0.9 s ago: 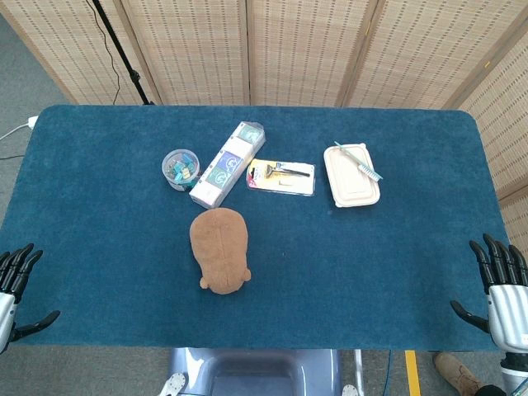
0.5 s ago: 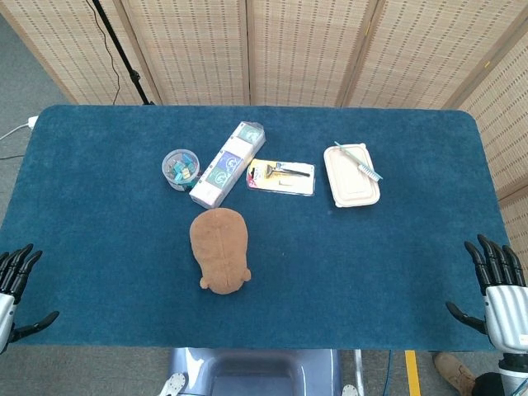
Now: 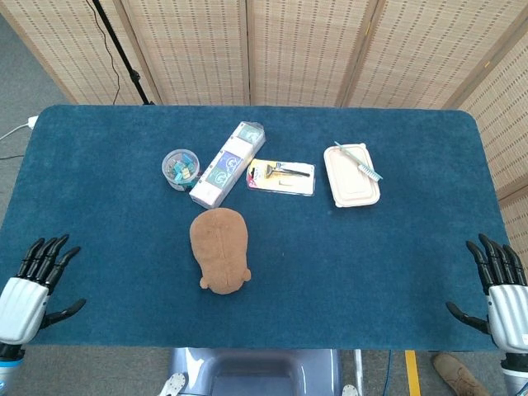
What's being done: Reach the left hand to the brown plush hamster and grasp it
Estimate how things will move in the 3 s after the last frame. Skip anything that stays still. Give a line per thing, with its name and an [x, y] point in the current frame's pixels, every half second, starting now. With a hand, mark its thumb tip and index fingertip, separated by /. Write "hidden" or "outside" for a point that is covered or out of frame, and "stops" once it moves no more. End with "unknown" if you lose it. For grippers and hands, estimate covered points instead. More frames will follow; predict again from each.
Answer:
left robot hand: [85, 300]/[80, 247] [137, 296]/[146, 268] [183, 294]/[191, 278] [198, 288]/[205, 274] [202, 285]/[207, 269] [204, 287]/[209, 269] [208, 288]/[208, 277]
right robot hand: [447, 303]/[467, 241] [443, 304]/[462, 243] [442, 304]/[460, 242] [441, 304]/[460, 242] [439, 305]/[455, 243] stops

